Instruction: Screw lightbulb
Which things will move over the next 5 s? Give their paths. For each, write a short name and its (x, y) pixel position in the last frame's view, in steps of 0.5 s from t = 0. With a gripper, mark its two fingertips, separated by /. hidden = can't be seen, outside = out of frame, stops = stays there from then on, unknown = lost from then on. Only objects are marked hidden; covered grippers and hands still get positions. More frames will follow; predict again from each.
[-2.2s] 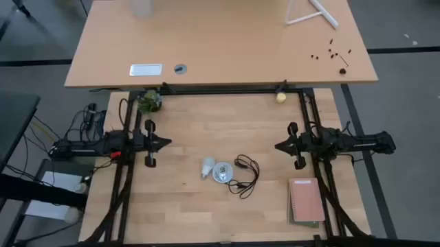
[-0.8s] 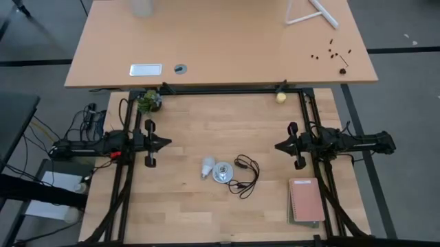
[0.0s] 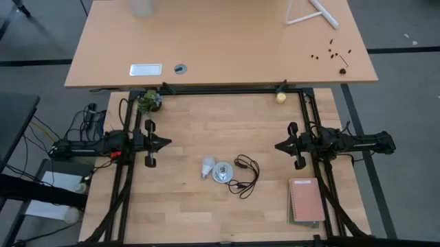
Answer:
robot's left gripper: (171, 141)/(171, 142) (171, 139)/(171, 139) (164, 131)/(163, 132) (161, 129)/(161, 130) (161, 123)/(161, 123) (178, 128)/(178, 128) (194, 146)/(194, 150) (191, 161)/(193, 166) (198, 168)/(200, 172) (203, 171)/(206, 176) (205, 173)/(208, 178)
robot's right gripper: (275, 147)/(274, 145) (275, 147)/(274, 145) (276, 142)/(276, 140) (279, 141)/(278, 139) (284, 140)/(284, 138) (278, 144)/(277, 141) (260, 155)/(258, 147) (250, 164)/(248, 154) (247, 160)/(246, 150) stops

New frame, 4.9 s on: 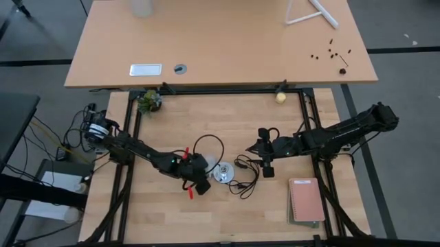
white light bulb: (208, 166) (209, 162) (210, 158) (212, 157) (215, 155) stops
robot's left gripper: (205, 173)/(208, 177) (207, 170)/(211, 174) (206, 158)/(210, 162) (202, 154)/(205, 159) (213, 142)/(215, 147) (214, 148)/(217, 154) (208, 156)/(212, 160) (210, 155)/(214, 159) (214, 159)/(217, 164) (209, 154)/(214, 165) (206, 154)/(215, 167)

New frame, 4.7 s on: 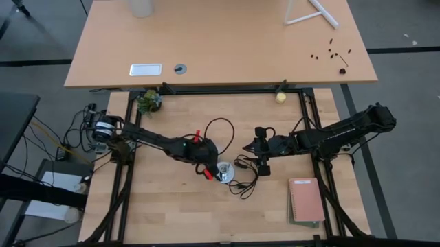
white light bulb: (214, 152) (216, 153) (217, 152) (217, 152) (217, 149) (218, 148) (223, 156) (227, 165) (229, 170) (229, 172) (229, 173)
robot's left gripper: (207, 151)/(216, 165) (205, 154)/(212, 166) (206, 148)/(210, 159) (210, 148)/(214, 159) (211, 152)/(213, 158) (211, 143)/(213, 148) (219, 156)/(220, 163) (223, 167)/(223, 173) (224, 168)/(224, 175) (224, 172)/(224, 179) (225, 171)/(224, 179)
robot's right gripper: (243, 158)/(242, 148) (243, 159)/(242, 149) (243, 159)/(242, 149) (243, 159)/(242, 149) (243, 159)/(242, 149) (245, 160)/(243, 149) (247, 172)/(241, 155) (236, 177)/(229, 160) (228, 177)/(221, 162) (227, 178)/(220, 166) (227, 179)/(221, 167)

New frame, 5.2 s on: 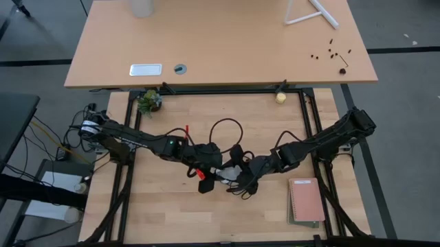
robot's left gripper: (224, 168)/(224, 178) (211, 161)/(211, 173) (213, 166)/(215, 177) (216, 166)/(219, 176) (219, 167)/(223, 177) (221, 165)/(225, 175) (224, 164)/(228, 173) stops
robot's right gripper: (227, 180)/(221, 168) (231, 179)/(225, 166) (232, 173)/(228, 159) (231, 170)/(229, 156) (227, 169)/(225, 155) (227, 175)/(223, 162) (227, 172)/(224, 159) (227, 171)/(224, 158) (228, 171)/(225, 158) (226, 173)/(222, 160) (223, 176)/(219, 163)

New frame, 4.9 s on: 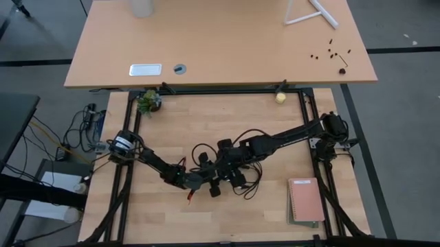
robot's left gripper: (226, 164)/(229, 172) (225, 163)/(229, 172) (225, 164)/(229, 172) (225, 164)/(229, 173) (225, 164)/(228, 173) (225, 165)/(228, 173) (225, 167)/(228, 175) (226, 167)/(229, 175) (226, 168)/(229, 177) (227, 170)/(229, 179) (224, 174)/(225, 183)
robot's right gripper: (223, 175)/(219, 163) (226, 175)/(222, 163) (225, 177)/(221, 164) (223, 174)/(220, 161) (223, 175)/(220, 161) (224, 176)/(220, 161) (228, 175)/(221, 157) (229, 177)/(221, 159) (231, 179)/(220, 164) stops

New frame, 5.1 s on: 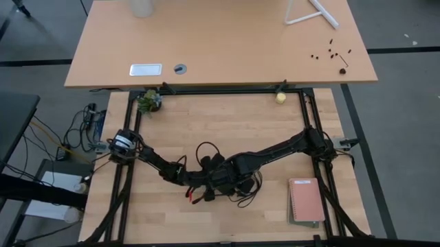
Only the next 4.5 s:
robot's left gripper: (224, 174)/(225, 182) (225, 173)/(227, 182) (218, 169)/(220, 179) (222, 169)/(224, 181) (226, 166)/(229, 177) (229, 165)/(232, 177) (232, 168)/(234, 177) stops

